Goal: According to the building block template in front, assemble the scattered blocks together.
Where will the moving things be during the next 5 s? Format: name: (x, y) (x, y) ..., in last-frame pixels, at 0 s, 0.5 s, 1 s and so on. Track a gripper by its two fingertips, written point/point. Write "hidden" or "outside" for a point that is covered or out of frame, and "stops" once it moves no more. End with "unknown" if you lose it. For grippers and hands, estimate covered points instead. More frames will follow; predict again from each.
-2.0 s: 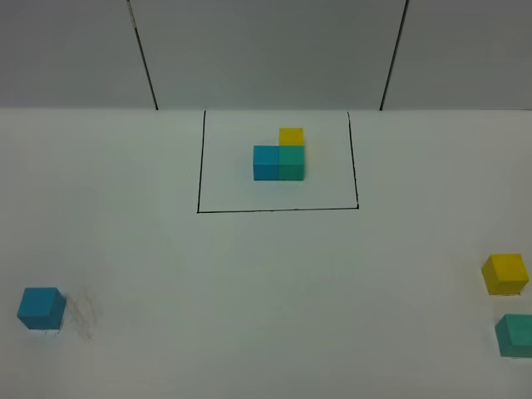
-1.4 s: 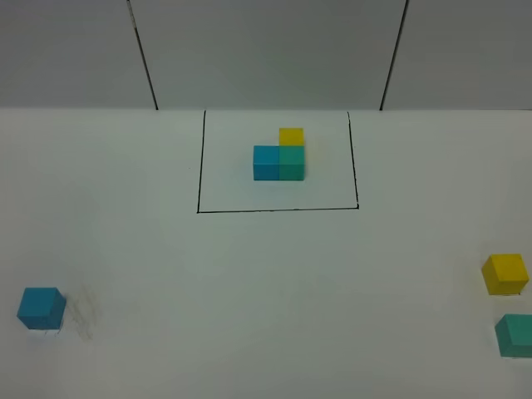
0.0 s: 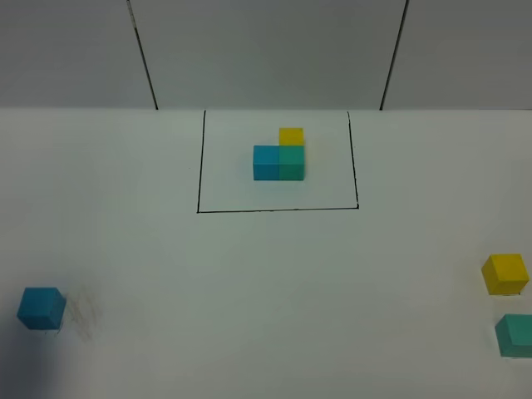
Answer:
blue cube: (42, 308) (42, 308) (42, 308) (42, 308) (38, 309) (65, 282) (180, 245) (208, 268) (236, 291) (251, 303) (251, 303)
left gripper: outside (0, 298)/(14, 293) (4, 306)/(37, 300) (8, 315)/(60, 307) (17, 313)/(52, 308) (45, 274)/(80, 284) (175, 230)/(182, 262) (205, 253)/(209, 284) (236, 275)/(237, 306) (253, 288)/(252, 318) (253, 287)/(252, 318)

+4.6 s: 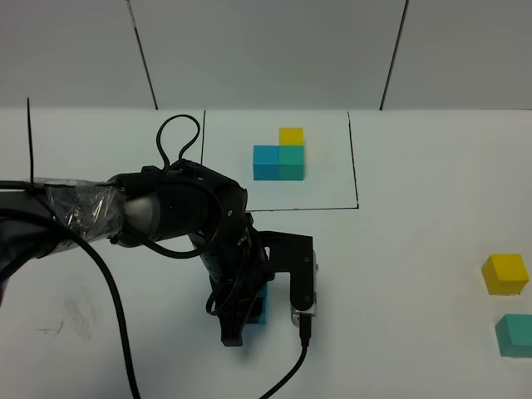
left gripper: (253, 288)/(252, 318) (253, 287)/(252, 318) (253, 287)/(252, 318) (155, 243)/(171, 257) (58, 198)/(89, 196) outside outside outside outside outside outside

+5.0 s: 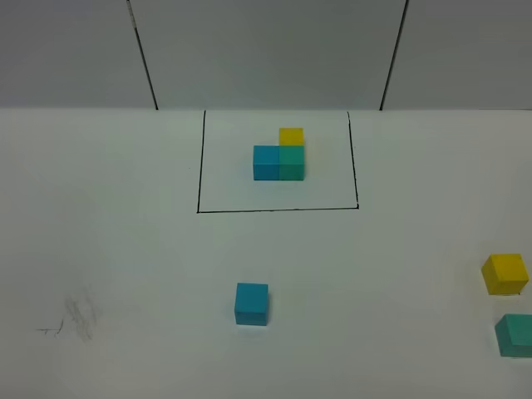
green cube: (518, 336) (518, 336) (518, 336) (518, 336) (518, 336) (518, 336) (518, 336) (518, 336) (515, 338) (503, 328) (429, 301)
right gripper: outside outside outside outside outside (499, 313)/(530, 315) (496, 328)/(530, 330) (488, 338)/(530, 339) (496, 342)/(530, 341) (491, 338)/(518, 320) (424, 317)/(438, 287)

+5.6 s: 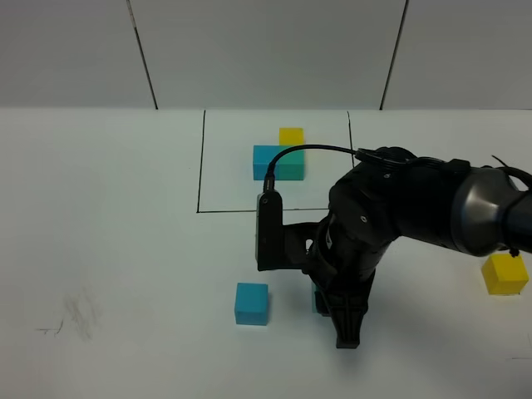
green cube: (329, 294) (310, 294) (292, 293) (285, 297) (287, 304) stops
right gripper: (325, 311)/(328, 278) (308, 310)/(311, 278) (292, 310)/(293, 277) (285, 313)/(287, 281) (285, 319)/(288, 288) (285, 319)/(288, 289) (286, 321)/(289, 290) (286, 321)/(289, 290) (283, 325)/(289, 286) (301, 290)/(317, 261) (412, 171)/(436, 171)

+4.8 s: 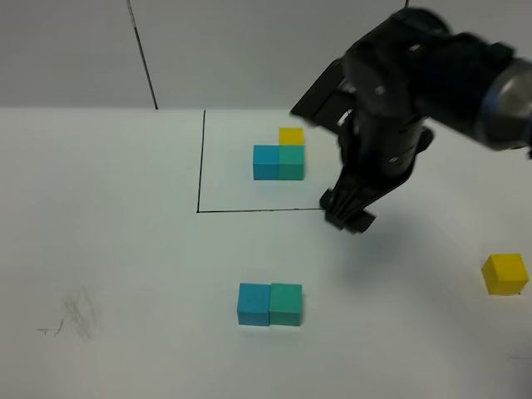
yellow cube: (505, 274) (505, 274) (505, 274) (505, 274) (505, 274) (505, 274) (501, 276) (425, 246) (349, 217) (303, 215) (296, 240)
right gripper: (336, 221)/(361, 228) (457, 140)/(480, 137) outside outside (485, 267)/(530, 266) (477, 278)/(530, 276) (488, 276)/(524, 273) (410, 245)/(446, 242) (331, 214)/(369, 212) (284, 212)/(322, 210) (278, 237)/(315, 236)

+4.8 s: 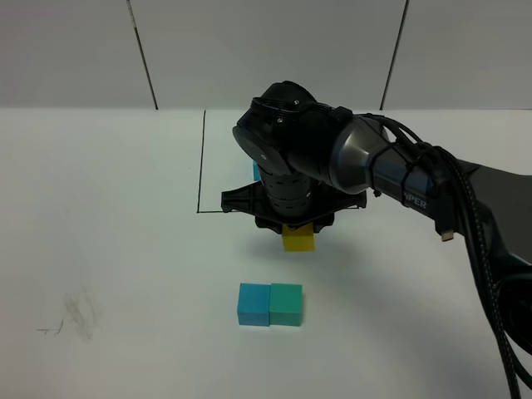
blue cube: (254, 304) (254, 304) (254, 305) (254, 305) (254, 306) (253, 309) (252, 311) (251, 313) stops
green cube: (286, 304) (286, 304) (286, 305) (286, 307) (286, 308) (285, 311) (284, 314) (283, 315) stops
yellow cube: (298, 233) (295, 248) (293, 261) (292, 271) (291, 281) (290, 283) (288, 286) (287, 287) stops
right gripper: (279, 230)/(317, 229) (277, 245)/(314, 245) (275, 257)/(312, 258) (274, 267)/(311, 267) (273, 276)/(309, 277) (271, 279)/(308, 280) (270, 282)/(306, 284) (269, 283)/(305, 286) stops

